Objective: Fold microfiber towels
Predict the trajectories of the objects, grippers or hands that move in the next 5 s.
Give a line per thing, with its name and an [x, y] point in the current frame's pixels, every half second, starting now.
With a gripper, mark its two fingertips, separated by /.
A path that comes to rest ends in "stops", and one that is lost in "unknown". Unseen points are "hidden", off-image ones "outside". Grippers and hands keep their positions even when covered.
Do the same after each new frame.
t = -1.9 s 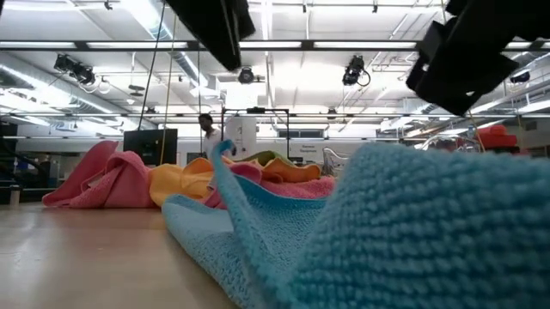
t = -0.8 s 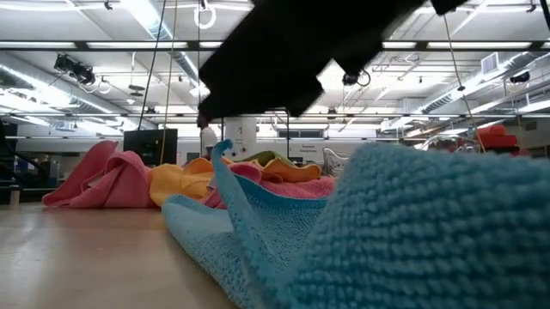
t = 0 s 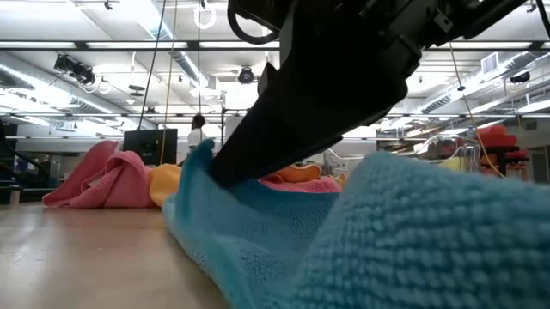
blue microfiber towel: [365, 233] [361, 225] [382, 227] [389, 228] [396, 229] [400, 231] [399, 227] [395, 228] stops
robot's left gripper: outside outside outside outside [284, 156]/[285, 155] [280, 200]/[281, 201] stops
robot's right gripper: [226, 177]/[223, 183] [273, 135]/[268, 140] [441, 120]/[440, 121] outside outside outside outside outside outside outside outside

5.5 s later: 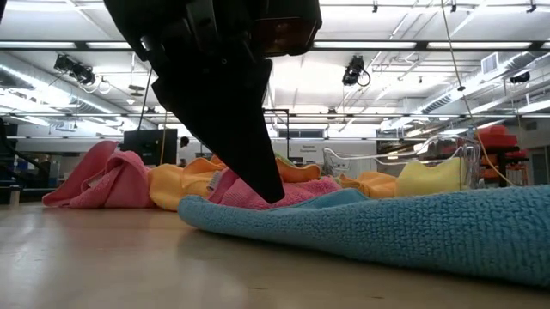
robot's left gripper: [278, 200]/[278, 200] [277, 200]/[278, 200] [276, 200]/[277, 200] [277, 200]/[278, 200] [276, 200]/[277, 200] [276, 200]/[277, 200] [265, 201]/[266, 202] [260, 202]/[261, 202] stops

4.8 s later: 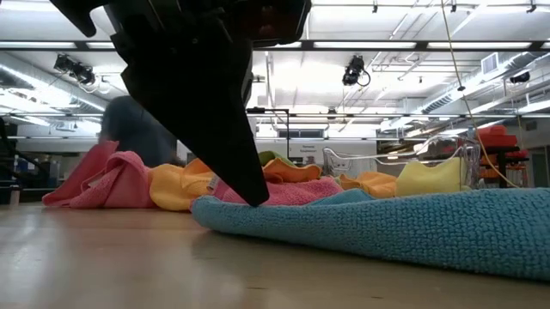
blue microfiber towel: [399, 230] [399, 232] [402, 239] [402, 239] [402, 239] [401, 239] [390, 240] [354, 244] [318, 247] stops
robot's left gripper: [262, 202]/[262, 202] [240, 211]/[239, 212] [221, 217]/[217, 218] [344, 130]/[347, 123] [358, 172]/[371, 166] [348, 204]/[351, 203] [330, 225]/[330, 225] [223, 250]/[221, 250] [241, 180]/[241, 178] [310, 173]/[311, 169] [217, 230]/[207, 227]

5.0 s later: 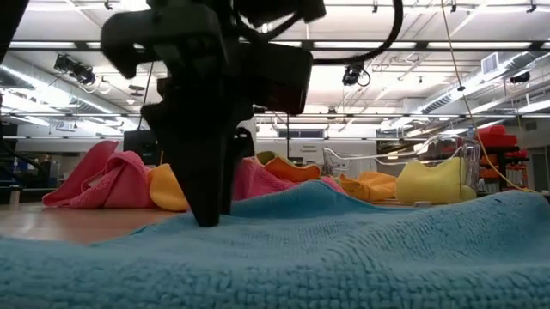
blue microfiber towel: [318, 247] [316, 247] [309, 251] [299, 253] [293, 253] [292, 253] [300, 252] [305, 251] [306, 250] [308, 249] [321, 249]
robot's left gripper: [217, 230]/[207, 227] [198, 228]/[188, 220] [169, 226]/[168, 225] [145, 218]/[141, 214] [50, 226]/[47, 225] [83, 239]/[79, 239] [150, 209]/[137, 201] [181, 202]/[174, 194] [199, 200]/[195, 193] [221, 199]/[218, 194] [246, 199]/[245, 195]
robot's right gripper: outside outside outside outside outside outside outside [496, 200]/[480, 203] [512, 214]/[487, 220] [528, 208]/[503, 217] [517, 198]/[515, 199]

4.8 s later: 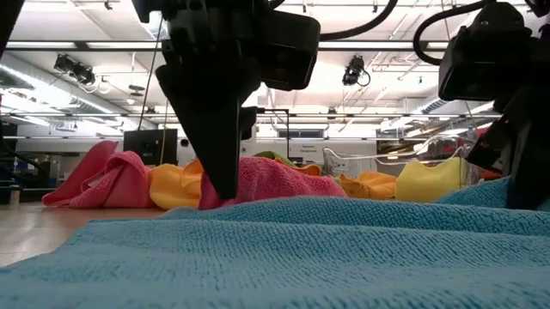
blue microfiber towel: [309, 249] [337, 249] [366, 249] [382, 249] [382, 249] [382, 249] [382, 249] [382, 249] [382, 245] [379, 228] [373, 218]
robot's left gripper: [228, 199]/[227, 193] [256, 198]/[257, 196] [256, 198]/[256, 196] [249, 176]/[248, 171] [248, 165]/[249, 157] [277, 107]/[273, 84] [275, 111]/[263, 68] [268, 115]/[244, 63] [329, 108]/[363, 36] [341, 118]/[392, 39] [341, 124]/[398, 50]
robot's right gripper: [517, 212]/[515, 213] [521, 198]/[520, 198] [538, 214]/[531, 215] [535, 169]/[519, 179] [530, 183]/[512, 194] outside outside outside outside outside [531, 208]/[530, 208]

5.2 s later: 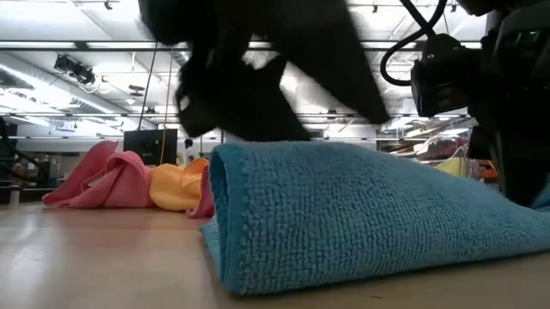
blue microfiber towel: [370, 216] [370, 223] [374, 225] [381, 221] [380, 220] [368, 222] [369, 222] [374, 176] [383, 158] [400, 219] [400, 221]
robot's left gripper: [331, 176]/[388, 120] [278, 241]/[290, 230] [250, 233]/[250, 231] [267, 226]/[270, 224] [251, 226]/[251, 225] [228, 237]/[230, 234] [226, 237]/[228, 235] [246, 112]/[246, 108] outside [285, 132]/[286, 130] [284, 181]/[285, 180]
robot's right gripper: [521, 208]/[521, 208] [527, 208]/[526, 209] outside outside/[543, 133] outside/[533, 115] outside outside outside outside outside outside

